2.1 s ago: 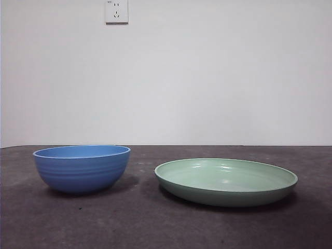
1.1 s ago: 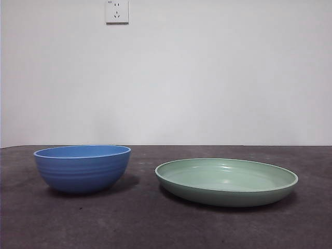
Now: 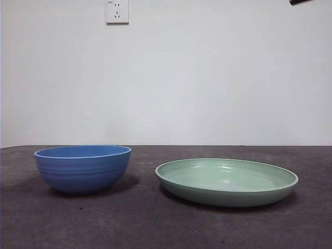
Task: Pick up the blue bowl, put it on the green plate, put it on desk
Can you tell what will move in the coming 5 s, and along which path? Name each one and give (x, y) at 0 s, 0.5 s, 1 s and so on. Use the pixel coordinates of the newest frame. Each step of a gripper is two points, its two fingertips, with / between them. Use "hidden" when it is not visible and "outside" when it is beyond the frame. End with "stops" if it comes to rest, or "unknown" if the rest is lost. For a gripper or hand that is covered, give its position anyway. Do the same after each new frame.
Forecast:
blue bowl: (82, 169) (82, 169) (82, 169) (82, 169) (82, 169) (82, 169) (82, 169) (81, 163) (105, 122) (146, 101) (202, 146)
left gripper: outside outside (23, 37)/(68, 26) (25, 115)/(78, 95) (22, 158)/(78, 143) (25, 171)/(74, 158) (39, 171)/(56, 165) (42, 161)/(48, 160) (67, 115)/(73, 113) (108, 97)/(114, 95) (160, 138)/(166, 137)
right gripper: (265, 0)/(291, 3) (271, 0)/(298, 13) (272, 0)/(299, 14) (273, 0)/(300, 16) (278, 0)/(305, 22) (279, 0)/(307, 24) (279, 0)/(307, 24) (281, 0)/(309, 23) (290, 0)/(318, 12) outside outside

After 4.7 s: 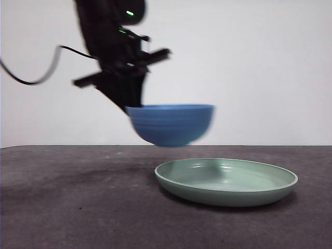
blue bowl: (171, 125) (228, 164) (227, 167) stops
left gripper: (131, 118)/(137, 116) (184, 156)/(190, 154) (182, 151)/(205, 151) outside outside outside outside outside outside outside outside
right gripper: outside outside outside outside outside outside outside outside (303, 117)/(331, 126) (284, 163)/(327, 171) (273, 174)/(302, 179)

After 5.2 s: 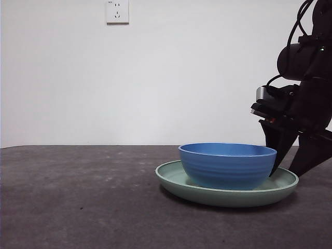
blue bowl: (227, 167) (221, 167) (209, 159) (145, 122) (143, 161) (139, 173) stops
green plate: (227, 183) (220, 184) (210, 178) (140, 142) (140, 178) (136, 191) stops
right gripper: (270, 176)/(292, 179) (272, 179)/(277, 180) (263, 165)/(268, 167) (205, 141)/(209, 144) (205, 172)/(210, 174) (191, 175)/(224, 191) (219, 101)/(260, 115) outside outside outside outside

